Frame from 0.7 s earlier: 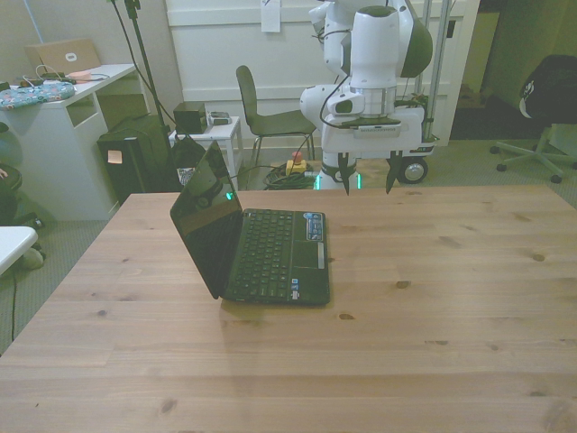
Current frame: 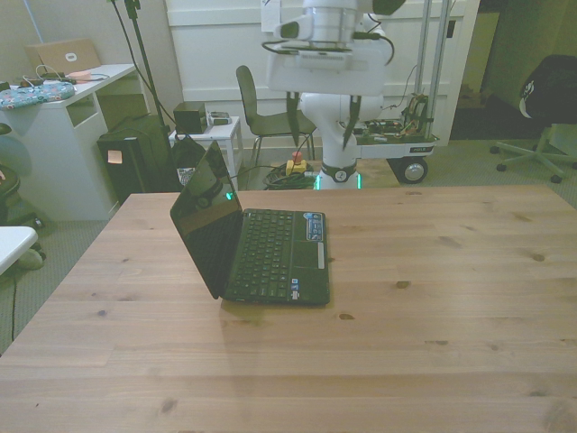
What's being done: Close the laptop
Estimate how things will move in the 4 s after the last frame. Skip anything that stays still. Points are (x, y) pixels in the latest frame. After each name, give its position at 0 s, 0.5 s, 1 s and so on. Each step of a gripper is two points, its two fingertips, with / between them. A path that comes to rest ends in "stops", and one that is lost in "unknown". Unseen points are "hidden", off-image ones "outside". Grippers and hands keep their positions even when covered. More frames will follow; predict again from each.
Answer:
black laptop: (251, 236) (251, 236) (251, 236) (251, 236) (251, 236) (251, 236) (251, 236) (263, 239) (274, 246)
gripper: (313, 150)/(355, 151) (209, 119)/(248, 124) (134, 137)/(164, 143) (146, 187)/(180, 194) (152, 188)/(186, 194) (163, 186)/(181, 188) (181, 187)/(187, 188) (216, 189)/(216, 189) (281, 213)/(281, 213)

